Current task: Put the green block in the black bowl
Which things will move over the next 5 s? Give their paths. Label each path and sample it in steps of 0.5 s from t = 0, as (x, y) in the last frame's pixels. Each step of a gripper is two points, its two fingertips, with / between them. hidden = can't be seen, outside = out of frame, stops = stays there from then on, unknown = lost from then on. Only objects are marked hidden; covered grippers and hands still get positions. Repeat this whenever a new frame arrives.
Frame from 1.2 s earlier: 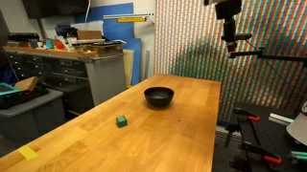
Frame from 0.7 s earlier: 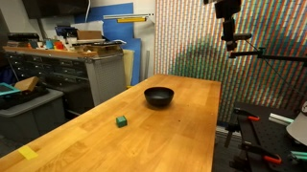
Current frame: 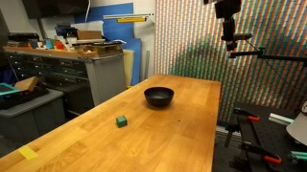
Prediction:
gripper: (231, 43)/(230, 50) (230, 45)/(229, 51) (213, 55)/(206, 63) (190, 69)/(174, 77) (164, 85)/(144, 91) (144, 96)/(124, 103) (135, 102)/(116, 110) (132, 108)/(114, 115) (131, 112)/(112, 120) (127, 120)/(117, 124) (126, 121)/(117, 125)

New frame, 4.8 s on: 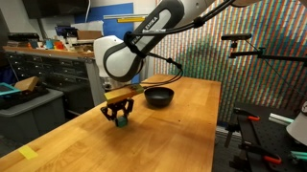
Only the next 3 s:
green block: (121, 121) (120, 116) (125, 97) (141, 84) (155, 86) (159, 91) (158, 96)
gripper: (126, 121)/(118, 125) (124, 117)/(116, 120) (129, 97)/(121, 100) (145, 85)/(138, 86) (158, 86)/(151, 88) (162, 92)/(155, 93) (162, 94)/(153, 97)

